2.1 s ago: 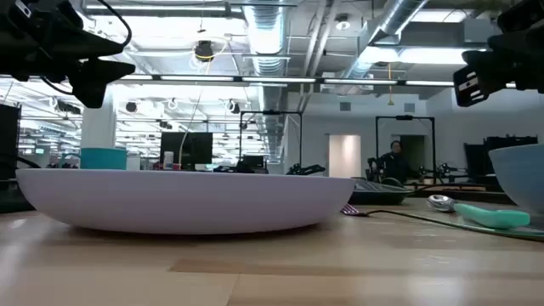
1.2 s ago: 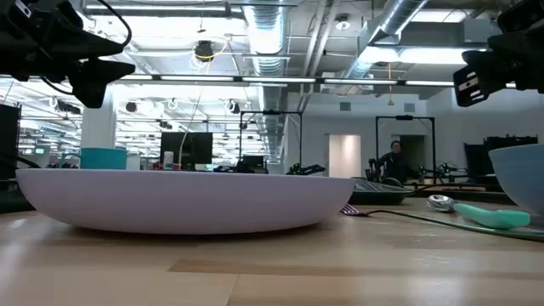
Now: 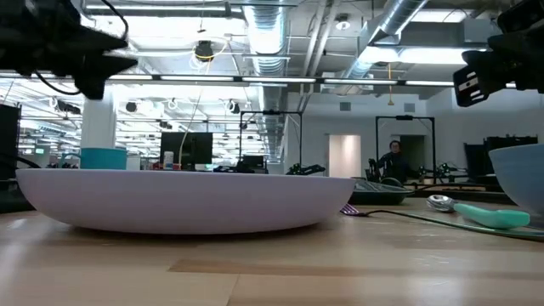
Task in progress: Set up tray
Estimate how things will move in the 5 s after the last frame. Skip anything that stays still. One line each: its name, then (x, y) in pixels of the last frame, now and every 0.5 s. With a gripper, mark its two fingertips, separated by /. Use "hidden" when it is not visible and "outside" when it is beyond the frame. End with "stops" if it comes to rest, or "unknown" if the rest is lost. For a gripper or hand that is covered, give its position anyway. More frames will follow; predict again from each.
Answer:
robot's left gripper: (137, 58)/(129, 44) (135, 68)/(139, 57) (141, 23)/(147, 16) (137, 3)/outside (123, 50)/(132, 52) (90, 97)/(95, 98) (65, 125)/(66, 127) (71, 143)/(72, 146) (72, 143)/(74, 146) (74, 133)/(76, 136) (110, 139)/(109, 141)

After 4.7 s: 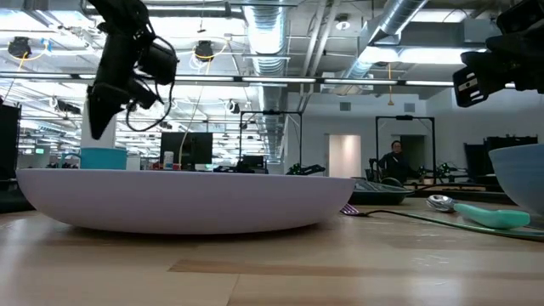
teal mug: (102, 171) (102, 171) (102, 171) (102, 171) (105, 168) (116, 154) (172, 126) (196, 151) (203, 156) (209, 158) (210, 158)
robot's left gripper: (94, 138)/(94, 139) (111, 144)/(111, 146) (107, 152)/(107, 155) (111, 154)/(111, 157) (111, 156)/(111, 156) (122, 142)/(122, 142) (170, 113)/(170, 113) (196, 138)/(196, 138) (204, 145)/(204, 145) (207, 145)/(207, 145) (210, 145)/(210, 145)

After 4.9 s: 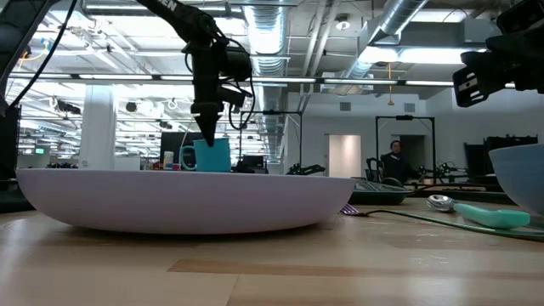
robot's left gripper: (211, 145)/(211, 145) (206, 150)/(206, 150) (209, 150)/(209, 150) (209, 149)/(209, 150) (207, 149)/(206, 150) (205, 149)/(203, 151) (204, 124)/(202, 124) (205, 83)/(193, 61) (169, 118)/(133, 108) (100, 142)/(26, 136) (82, 213)/outside

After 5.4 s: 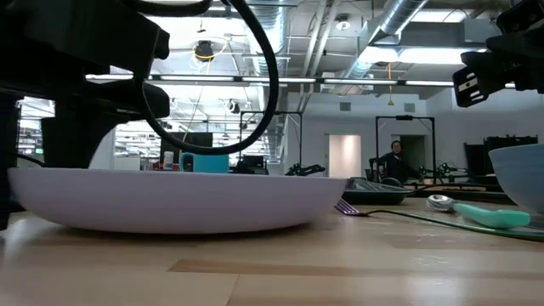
lavender plate: (177, 200) (149, 163) (240, 49) (286, 100) (286, 135) (275, 143) (275, 122) (272, 156) (271, 157) (270, 158) (271, 164)
robot's left gripper: (55, 222)/outside (13, 160)/(11, 160) (176, 35)/(176, 35) (252, 101)/(252, 101) (257, 137)/(257, 137) (250, 146)/(250, 146) (250, 129)/(250, 129) (244, 157)/(244, 157) (243, 159)/(243, 159) stops

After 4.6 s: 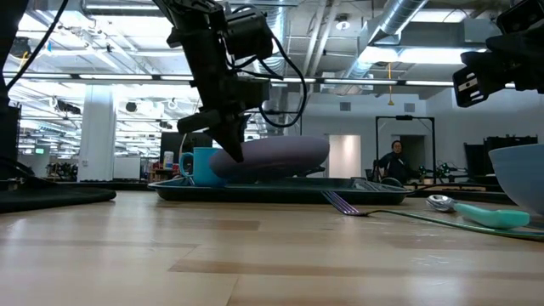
lavender plate: (269, 158) (271, 166) (272, 173) (274, 180) stops
robot's left gripper: (242, 160)/(242, 160) (239, 161)/(239, 161) (241, 159)/(237, 162) (229, 162)/(221, 167) (167, 144)/(158, 145) (246, 70)/(236, 71) (180, 22)/(171, 13) (123, 60)/(112, 53) (125, 60)/(116, 54) stops
robot's right gripper: (485, 49)/(464, 60) (485, 49)/(464, 60) (485, 49)/(464, 60) (485, 49)/(464, 60) (485, 48)/(464, 60) (485, 48)/(464, 60) (485, 49)/(464, 60) (484, 36)/(463, 46) outside (447, 61)/(446, 71) (491, 108)/(488, 116)

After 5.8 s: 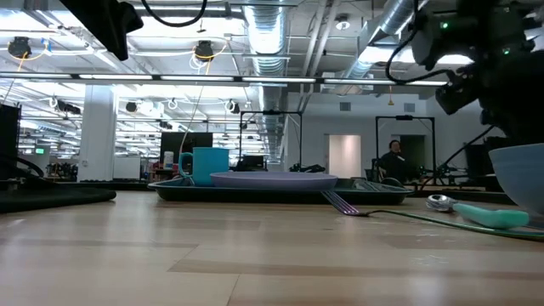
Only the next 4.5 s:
light blue bowl: (542, 182) (542, 179) (477, 108) (413, 59) (388, 42) (391, 40) (381, 56) (360, 79) (360, 82) (360, 84)
robot's left gripper: (126, 60)/(117, 53) (127, 59)/(118, 53) (129, 58)/(120, 51) (209, 12)/(202, 7) (269, 45)/(260, 54) (305, 24)/(298, 39) (310, 15)/(302, 31) (296, 54)/(285, 69) (303, 56)/(292, 71) (308, 39)/(297, 56)
robot's right gripper: (537, 156)/(532, 159) (538, 176)/(537, 177) (469, 125)/(469, 125) (407, 88)/(407, 88) (374, 79)/(374, 79) (378, 71)/(378, 71) (365, 85)/(365, 85) (349, 85)/(349, 85) (353, 86)/(353, 86) (356, 86)/(356, 86)

